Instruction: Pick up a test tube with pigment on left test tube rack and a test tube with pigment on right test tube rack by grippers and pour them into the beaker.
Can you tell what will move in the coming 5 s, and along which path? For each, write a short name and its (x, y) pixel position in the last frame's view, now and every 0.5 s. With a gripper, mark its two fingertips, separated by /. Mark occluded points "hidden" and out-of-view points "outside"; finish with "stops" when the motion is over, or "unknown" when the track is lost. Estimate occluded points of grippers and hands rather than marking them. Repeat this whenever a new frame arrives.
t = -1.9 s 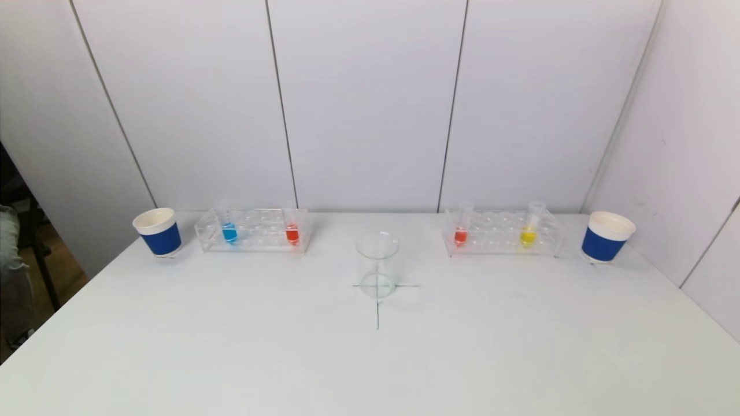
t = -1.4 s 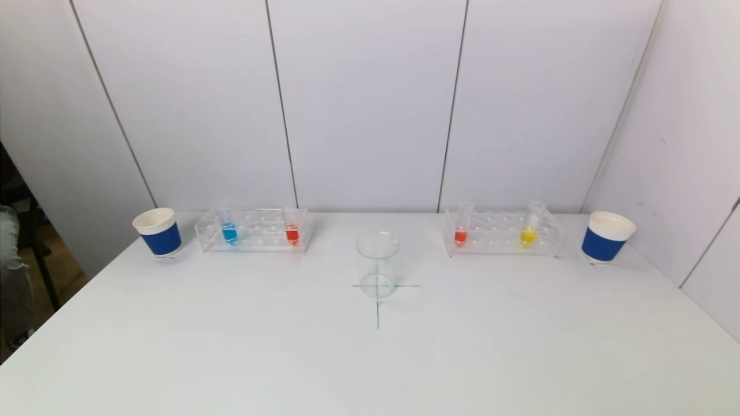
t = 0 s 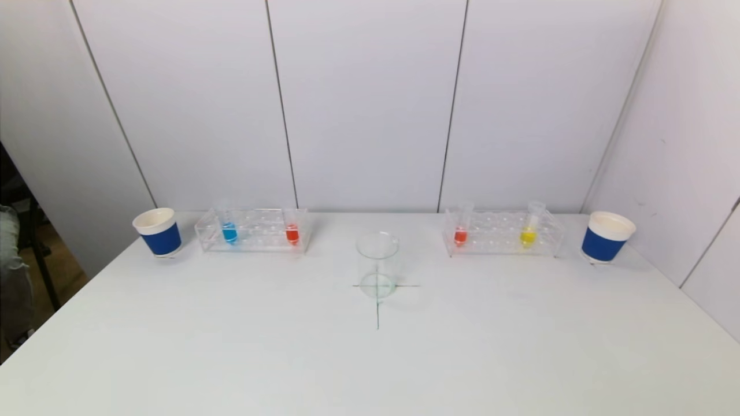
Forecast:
robot's right gripper: outside outside outside outside outside outside (684, 185)/outside (596, 185)/(660, 187) (560, 197)/(615, 199) (540, 214)/(590, 216) (533, 215)/(581, 218)

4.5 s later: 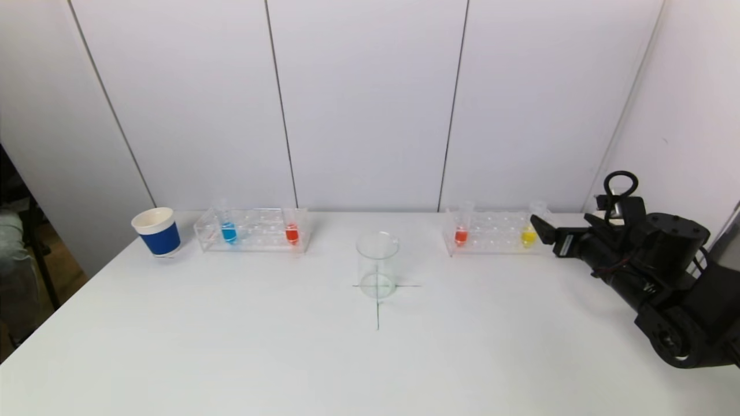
robot's right gripper: (541, 214)/(591, 216) (533, 215)/(581, 218) (527, 215)/(573, 218) (526, 211)/(571, 215) (524, 210)/(569, 213) (519, 207)/(564, 210) (515, 206)/(559, 208) (514, 206)/(559, 208) (515, 206)/(560, 208) (516, 206)/(560, 209) (524, 208)/(548, 209)

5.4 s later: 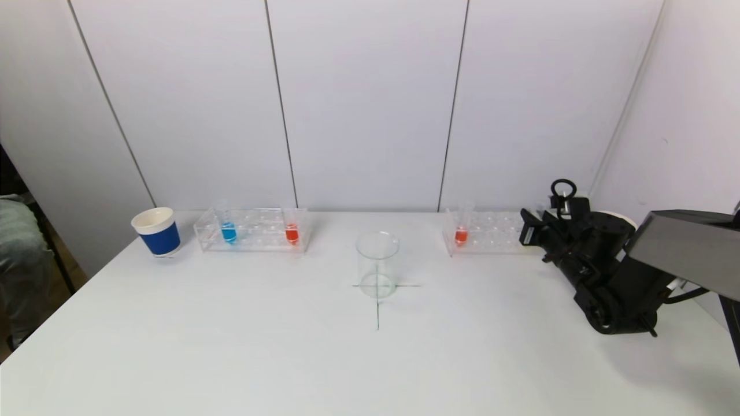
test tube with yellow pigment: (533, 225) (534, 220) (536, 214) (538, 205) (546, 186) (554, 167) (550, 150) (529, 136) (507, 121) (490, 118) (476, 128)
robot's right gripper: (530, 208)/(541, 209) (530, 208)/(541, 209) (530, 205)/(542, 205) (534, 188)/(546, 188) (541, 172)/(553, 172) (549, 151)/(562, 151) (559, 121)/(572, 120) (540, 96)/(555, 94) (501, 94)/(516, 90) (473, 96)/(487, 89) (454, 99)/(467, 89)

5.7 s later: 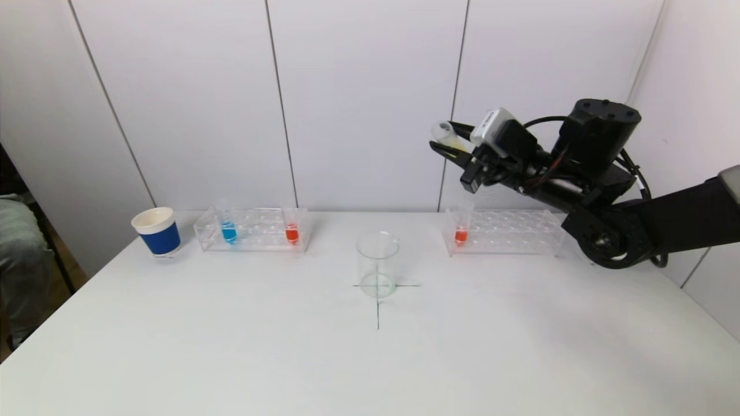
test tube with yellow pigment: (457, 143) (446, 151) (432, 161) (422, 175) (415, 184) (412, 188) (409, 193) (406, 199) (404, 205) (401, 210) (400, 211)
robot's right gripper: (438, 133)/(447, 121) (428, 143)/(436, 129) (412, 154)/(419, 140) (402, 169)/(408, 155) (398, 178)/(403, 165) (396, 184)/(400, 170) (395, 189)/(398, 177) (392, 197)/(394, 184) (388, 205)/(390, 193) (389, 211)/(390, 199) (389, 213)/(390, 201)

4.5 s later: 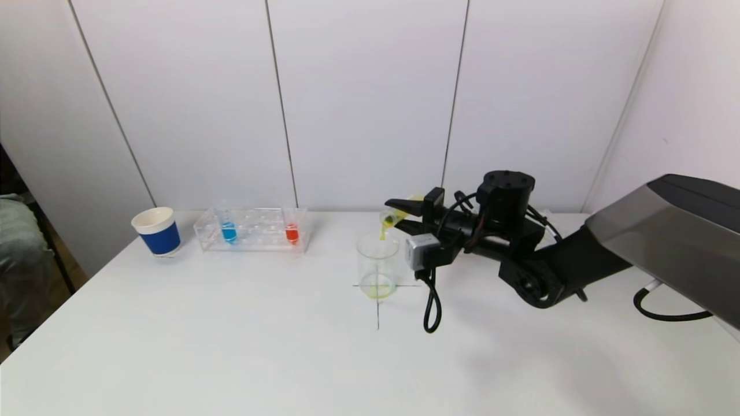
test tube with yellow pigment: (401, 210) (400, 211) (400, 211) (399, 211) (399, 211) (397, 210) (397, 206) (411, 178) (431, 148) (489, 105) (556, 89)
robot's right gripper: (389, 211)/(390, 199) (389, 213)/(390, 201) (389, 214)/(389, 202) (390, 212)/(389, 201) (390, 213)/(388, 202) (388, 213)/(385, 203) (386, 213)/(383, 203) (386, 185)/(389, 171) (412, 138)/(421, 127) (473, 85)/(487, 79) (546, 60)/(561, 60)

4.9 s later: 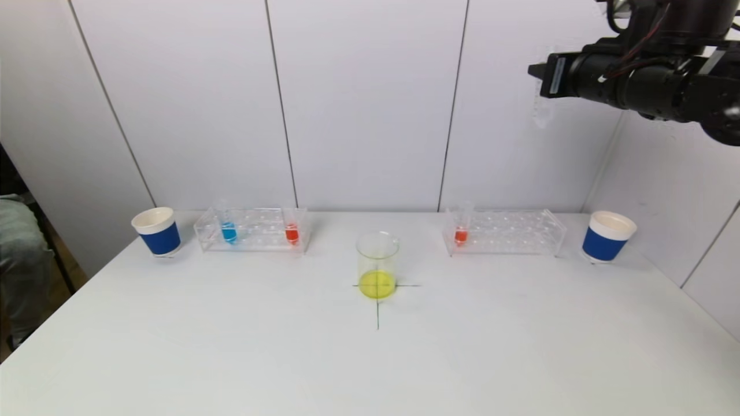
test tube with yellow pigment: (547, 88) (618, 99) (679, 112) (676, 139) (652, 168) (636, 186) (624, 201) (618, 213) stops
robot's right gripper: (534, 62)/(549, 61) (619, 57)/(635, 58) (676, 86)/(692, 88) (670, 115)/(685, 116) (646, 144)/(660, 145) (630, 163)/(643, 165) (619, 176)/(632, 177) (612, 190)/(624, 192) stops

